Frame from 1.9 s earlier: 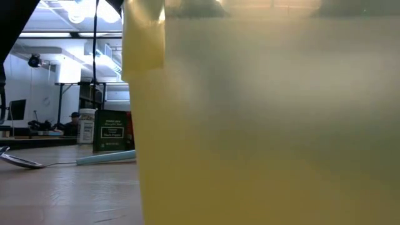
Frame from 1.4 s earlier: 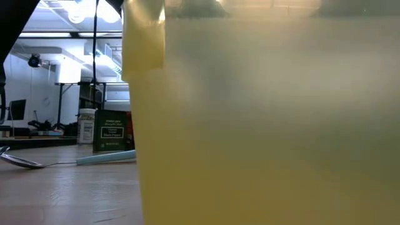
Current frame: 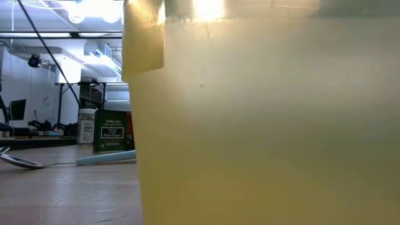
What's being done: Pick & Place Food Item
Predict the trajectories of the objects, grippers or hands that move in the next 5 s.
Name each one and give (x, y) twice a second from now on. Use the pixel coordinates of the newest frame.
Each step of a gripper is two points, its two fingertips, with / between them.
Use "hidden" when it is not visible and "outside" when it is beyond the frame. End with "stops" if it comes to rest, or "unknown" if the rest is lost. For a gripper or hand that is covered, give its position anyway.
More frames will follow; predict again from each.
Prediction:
robot's left gripper: (167, 15)/(170, 9) (128, 25)/(129, 18) (117, 25)/(113, 19) (112, 22)/(106, 14) (112, 27)/(106, 19) (112, 32)/(106, 25) (111, 38)/(105, 32) (105, 60)/(98, 57) (93, 85)/(83, 84) stops
robot's right gripper: (284, 40)/(281, 51) (284, 40)/(281, 51) (284, 40)/(281, 51) (284, 40)/(281, 51) (284, 40)/(281, 51) (284, 40)/(281, 51) (284, 40)/(281, 51) (284, 40)/(281, 51) (279, 33)/(273, 48) (265, 71)/(262, 82) (250, 72)/(250, 83)

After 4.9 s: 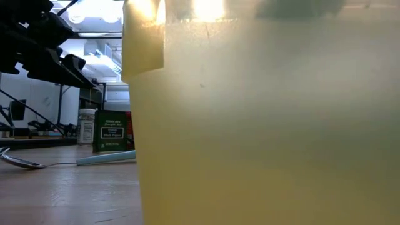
robot's right gripper: (250, 70)/(250, 81) (262, 98)/(261, 105) (265, 127)/(265, 129) (263, 140)/(265, 141) (256, 153)/(259, 152) (255, 153)/(258, 153) (257, 152)/(257, 152) (256, 148)/(256, 148) (260, 128)/(260, 128) (278, 125)/(278, 125) (282, 116)/(283, 116)

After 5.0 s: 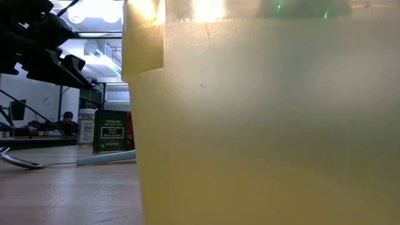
robot's right gripper: (282, 116)/(283, 116) (282, 80)/(282, 80) (309, 41)/(309, 41) (368, 47)/(368, 47) (379, 81)/(379, 81) (382, 106)/(382, 106) (387, 117)/(386, 117) (382, 109)/(378, 111) (385, 107)/(373, 111) (368, 77)/(358, 84) (325, 56)/(320, 62)

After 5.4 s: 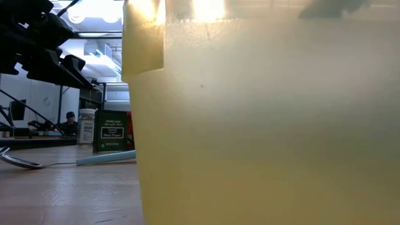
robot's right gripper: (293, 33)/(287, 41) (269, 46)/(266, 54) (265, 72)/(266, 77) (262, 73)/(265, 78) (232, 72)/(238, 76) (202, 89)/(209, 92) (180, 98)/(192, 101) (175, 107)/(188, 109) (175, 110)/(189, 112) stops

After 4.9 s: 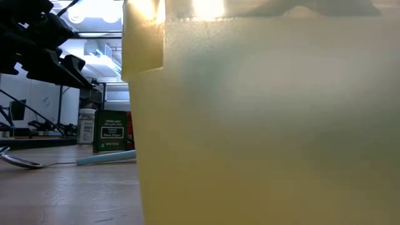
robot's right gripper: (174, 113)/(189, 115) (176, 109)/(192, 113) (172, 106)/(188, 110) (171, 113)/(188, 117) (170, 122)/(188, 125) (175, 124)/(186, 126) (175, 124)/(186, 126) (174, 114)/(185, 116) (185, 78)/(194, 81) (241, 41)/(247, 50) (361, 16)/(350, 38)

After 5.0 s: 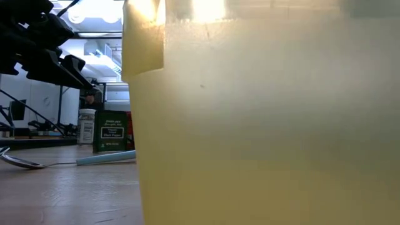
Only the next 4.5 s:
robot's right gripper: (361, 16)/(350, 38) outside outside outside outside outside outside outside outside/(380, 18) (296, 29)/(306, 32)

